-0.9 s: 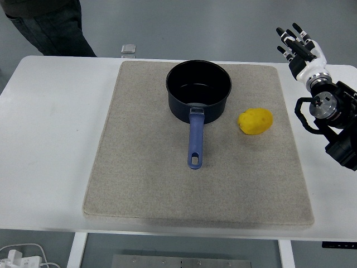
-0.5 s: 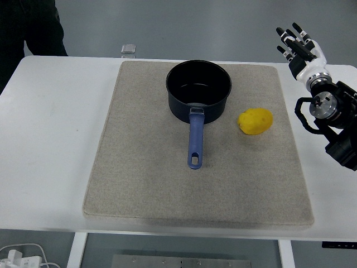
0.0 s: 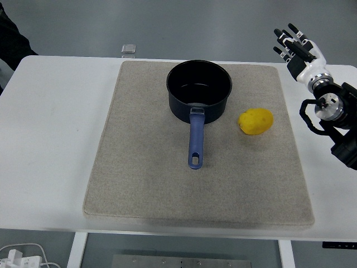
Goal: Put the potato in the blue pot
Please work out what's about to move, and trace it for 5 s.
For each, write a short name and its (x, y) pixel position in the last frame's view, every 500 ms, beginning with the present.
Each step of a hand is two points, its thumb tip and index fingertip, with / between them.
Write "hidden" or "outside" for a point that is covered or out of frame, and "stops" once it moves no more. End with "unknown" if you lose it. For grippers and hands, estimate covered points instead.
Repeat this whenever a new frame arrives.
yellow potato: (255, 121) (255, 121) (255, 121) (255, 121) (255, 121) (255, 121) (255, 122) (254, 123) (249, 125) (247, 125) (251, 115)
black and white robot hand: (285, 42)/(276, 31) (279, 70)/(279, 48) (267, 98)/(270, 65) (255, 119)/(253, 80) (253, 131)/(250, 93) (255, 134)/(252, 97) (252, 134)/(249, 98) (249, 134)/(246, 100) (243, 135)/(239, 106) (240, 135)/(237, 112) (244, 125)/(241, 102)

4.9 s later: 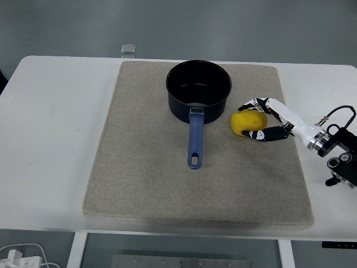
yellow potato: (249, 123) (257, 88) (237, 52) (196, 48) (192, 61) (193, 74) (194, 81) (195, 81) (186, 86) (182, 88) (181, 88)
black and white robot hand: (242, 132)/(239, 109) (250, 98)/(248, 73) (229, 62)/(228, 35) (189, 58)/(185, 31) (184, 71)/(180, 46) (185, 84)/(182, 60) (187, 91)/(184, 67) (187, 90)/(184, 68) (186, 88)/(184, 56) (191, 70)/(195, 31) (237, 19)/(258, 0)

